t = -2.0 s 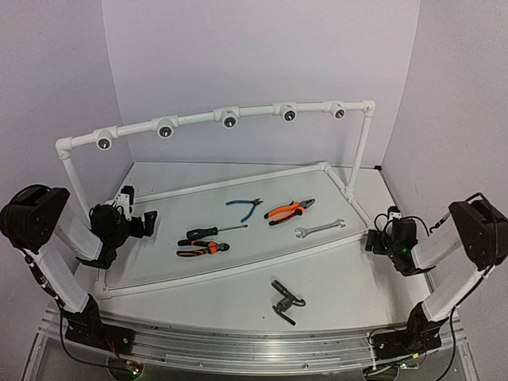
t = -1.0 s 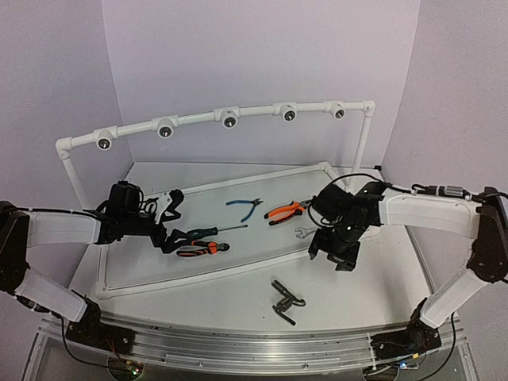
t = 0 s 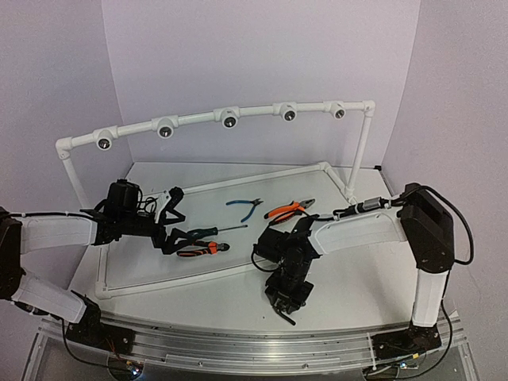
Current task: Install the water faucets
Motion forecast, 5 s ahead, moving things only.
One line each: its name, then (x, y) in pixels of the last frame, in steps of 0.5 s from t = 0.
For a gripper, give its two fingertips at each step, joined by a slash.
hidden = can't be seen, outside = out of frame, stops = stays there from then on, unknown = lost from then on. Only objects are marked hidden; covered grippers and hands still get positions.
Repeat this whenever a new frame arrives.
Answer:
dark metal faucet: (287, 302) (288, 286) (254, 213) (238, 201) (233, 196) (233, 193) (232, 192) (232, 188) (231, 194) (231, 197) (234, 198)
robot's left gripper: (184, 218)/(195, 240) (188, 218)/(197, 236) (211, 209)/(213, 240) (214, 184)/(214, 210) (216, 178)/(216, 195) (217, 180)/(217, 188) (215, 180)/(215, 186) (212, 172)/(212, 179) (209, 175)/(209, 183) (209, 180)/(210, 187) (212, 172)/(213, 193)
robot's right gripper: (273, 304)/(288, 313) (278, 292)/(287, 295) (249, 218)/(260, 217) (231, 206)/(243, 203) (227, 202)/(239, 198) (225, 199)/(237, 196) (206, 206)/(245, 191) (254, 179)/(279, 153) (222, 198)/(236, 177) (208, 195)/(212, 189) (212, 196)/(217, 190)

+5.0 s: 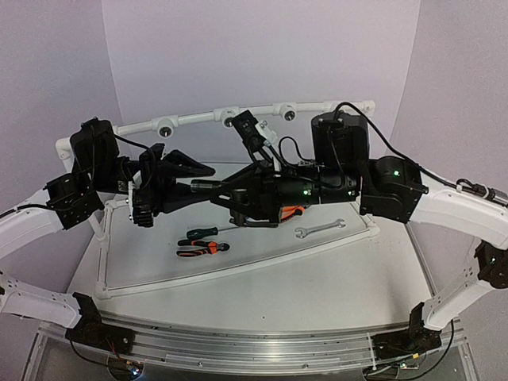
dark metal faucet: (234, 198) (270, 176) (270, 179) (262, 182) (257, 180) (248, 172) (219, 164) (212, 160) stops
white PVC pipe frame: (219, 194) (219, 194) (219, 194) (219, 194) (220, 194) (223, 196) (229, 199) (233, 200) stops
robot's left gripper: (212, 172)/(213, 193) (222, 109)/(224, 150) (171, 89)/(182, 117) (128, 99)/(140, 121) (136, 124)/(143, 142) (149, 136)/(150, 143) (166, 138)/(169, 144) (177, 134)/(180, 139) stops
robot's right gripper: (212, 196)/(217, 190) (249, 169)/(257, 165) (252, 174)/(260, 170) (242, 179)/(250, 174) (241, 179)/(250, 175) (236, 164)/(245, 161) (208, 162)/(219, 158) (195, 158)/(206, 154) (210, 154)/(221, 151) (207, 155)/(218, 152) (206, 150)/(217, 148)

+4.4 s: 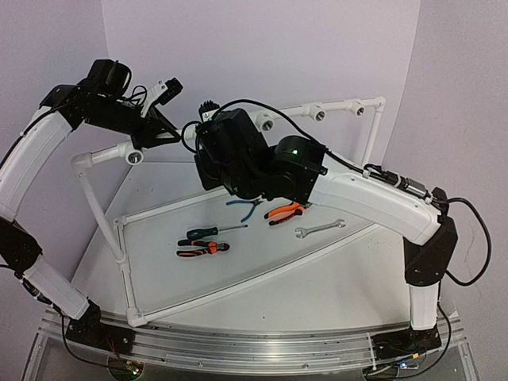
robot's left gripper: (178, 134)/(181, 140) (178, 134)/(181, 139) (179, 133)/(182, 138) (180, 133)/(183, 138) (181, 132)/(184, 137) (181, 132)/(184, 137) (180, 130)/(183, 134) (180, 129)/(184, 133) (182, 127)/(185, 130) (186, 129)/(191, 139) (165, 132)/(167, 166)
robot's right gripper: (208, 157)/(218, 153) (206, 152)/(217, 149) (206, 151)/(217, 148) (203, 150)/(214, 150) (203, 147)/(212, 151) (202, 144)/(208, 152) (201, 142)/(203, 151) stops

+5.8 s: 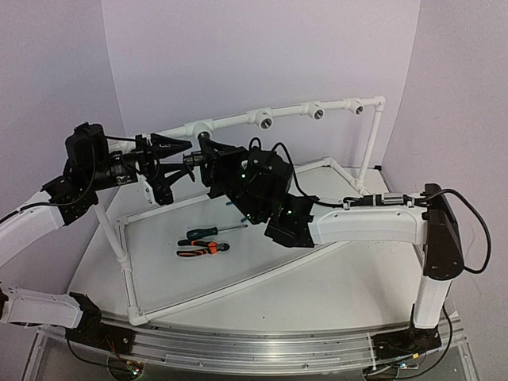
robot's left gripper: (190, 145)/(192, 166) (191, 157)/(191, 161) (190, 156)/(191, 161) (189, 155)/(189, 160) (189, 156)/(189, 161) (190, 155)/(190, 160) (191, 155)/(191, 160) (191, 155)/(191, 160) (190, 155)/(191, 160) (183, 144)/(185, 176) (165, 130)/(173, 169)
robot's right gripper: (203, 143)/(202, 152) (204, 142)/(202, 152) (204, 142)/(202, 152) (208, 137)/(204, 159) (229, 133)/(233, 165) (215, 155)/(259, 138) (218, 186)/(226, 149) (205, 173)/(207, 147) (204, 158)/(205, 148) (200, 157)/(203, 146) (199, 154)/(207, 145)

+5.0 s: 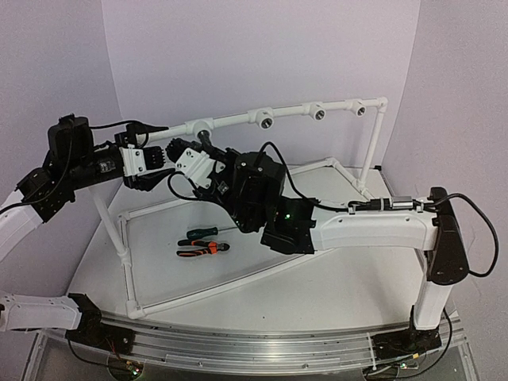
robot's left gripper: (166, 130)/(173, 169) (163, 128)/(173, 166) (181, 133)/(191, 168) (192, 132)/(201, 162) (205, 142)/(210, 160) (211, 142)/(212, 147) stops
robot's right gripper: (199, 155)/(206, 145) (200, 150)/(212, 148) (197, 151)/(210, 152) (197, 150)/(211, 151) (198, 150)/(212, 151) (197, 149)/(211, 151) (196, 153)/(232, 155) (207, 169)/(243, 156) (185, 144)/(228, 117) (196, 141)/(221, 127) (202, 142)/(210, 138)

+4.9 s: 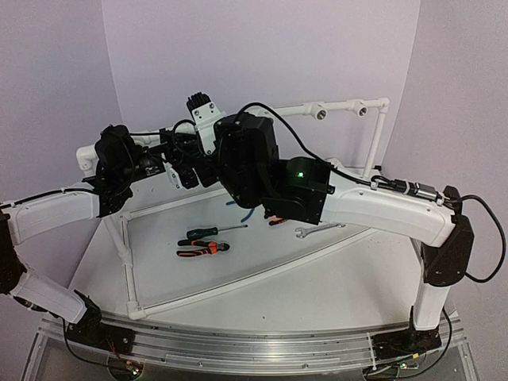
dark metal faucet: (210, 145) (218, 142) (221, 141) (215, 139) (213, 138) stops
robot's left gripper: (212, 140)/(214, 146) (206, 134)/(210, 153) (197, 130)/(202, 155) (188, 130)/(194, 157) (188, 137)/(193, 166) (144, 104)/(161, 137) (79, 122)/(105, 132) (83, 126)/(106, 126) (85, 121)/(107, 122) (91, 119)/(111, 121) (92, 116)/(112, 119)
robot's right gripper: (202, 141)/(210, 137) (209, 147)/(220, 146) (215, 145)/(225, 151) (241, 171)/(241, 171) (247, 157)/(257, 168) (255, 153)/(283, 116) (240, 151)/(219, 109) (227, 175)/(199, 153) (211, 161)/(190, 141) (202, 157)/(194, 150) (196, 156)/(191, 152)

